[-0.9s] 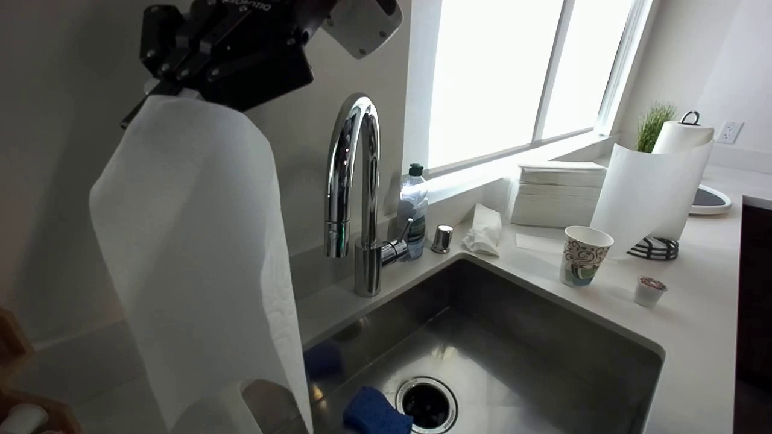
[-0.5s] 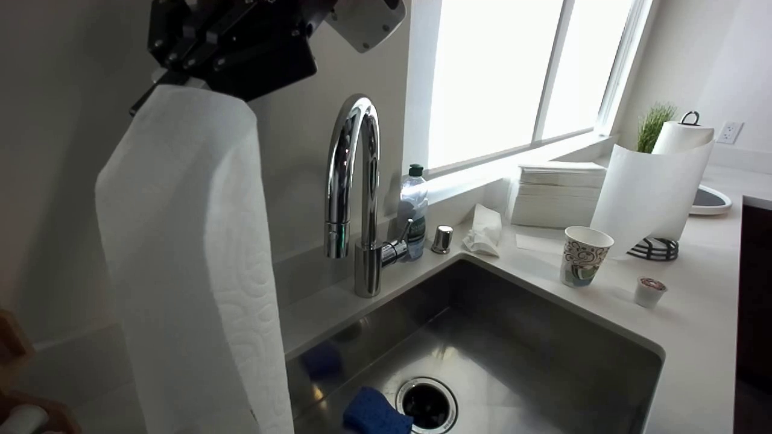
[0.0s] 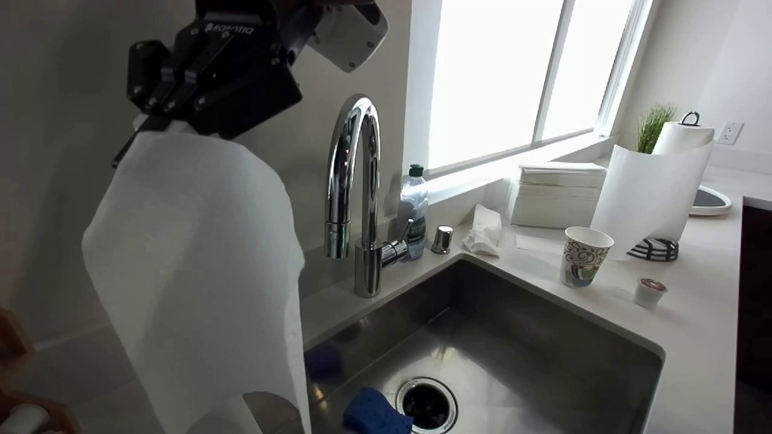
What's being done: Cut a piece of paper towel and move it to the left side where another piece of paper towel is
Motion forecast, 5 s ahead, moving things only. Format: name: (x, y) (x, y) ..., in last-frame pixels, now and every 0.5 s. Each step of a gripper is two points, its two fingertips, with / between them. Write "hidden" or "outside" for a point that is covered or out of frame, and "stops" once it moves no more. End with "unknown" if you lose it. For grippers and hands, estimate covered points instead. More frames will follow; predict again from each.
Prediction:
white paper towel sheet: (200, 289) (157, 368) (121, 393) (84, 414) (41, 424) hidden hidden hidden hidden hidden hidden
gripper: (140, 183)/(139, 183) (90, 292)/(89, 292) outside outside outside outside outside outside outside outside outside

